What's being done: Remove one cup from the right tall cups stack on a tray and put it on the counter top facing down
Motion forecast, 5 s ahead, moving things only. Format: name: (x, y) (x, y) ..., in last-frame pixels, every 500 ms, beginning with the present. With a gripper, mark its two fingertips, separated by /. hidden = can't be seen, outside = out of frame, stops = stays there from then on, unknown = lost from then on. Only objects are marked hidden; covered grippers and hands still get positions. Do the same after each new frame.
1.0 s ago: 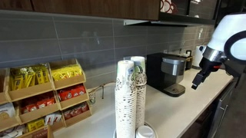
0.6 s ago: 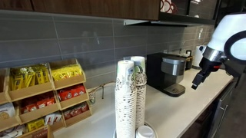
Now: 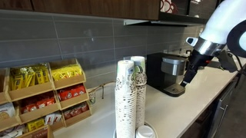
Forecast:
patterned paper cup: (138, 71) (138, 71) (138, 71) (138, 71) (138, 71) (138, 71) (138, 71) (137, 70) (138, 65) (142, 45) (151, 36)
gripper: (186, 77)/(182, 86) (170, 69)/(171, 79) (168, 69)/(169, 79) (163, 65)/(163, 73) (152, 60)/(151, 68) (145, 60)/(142, 68) (143, 58)/(138, 65) (140, 59)/(137, 63) (141, 55)/(137, 59) (145, 36)/(142, 38) (158, 24)/(154, 25)

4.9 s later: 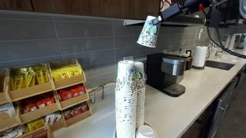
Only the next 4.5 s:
patterned paper cup: (150, 33) (162, 55) (171, 75) (174, 83) (175, 89) (171, 95) (168, 98) (167, 104) (167, 109) (167, 109)
gripper: (156, 24)/(152, 24) (167, 45)/(163, 47) (175, 69)/(172, 72) (176, 73)/(173, 77) (176, 80)/(174, 84) (172, 86)/(170, 89) (169, 90)/(168, 94) (167, 90)/(165, 95) (166, 86)/(163, 92) (171, 81)/(166, 88)

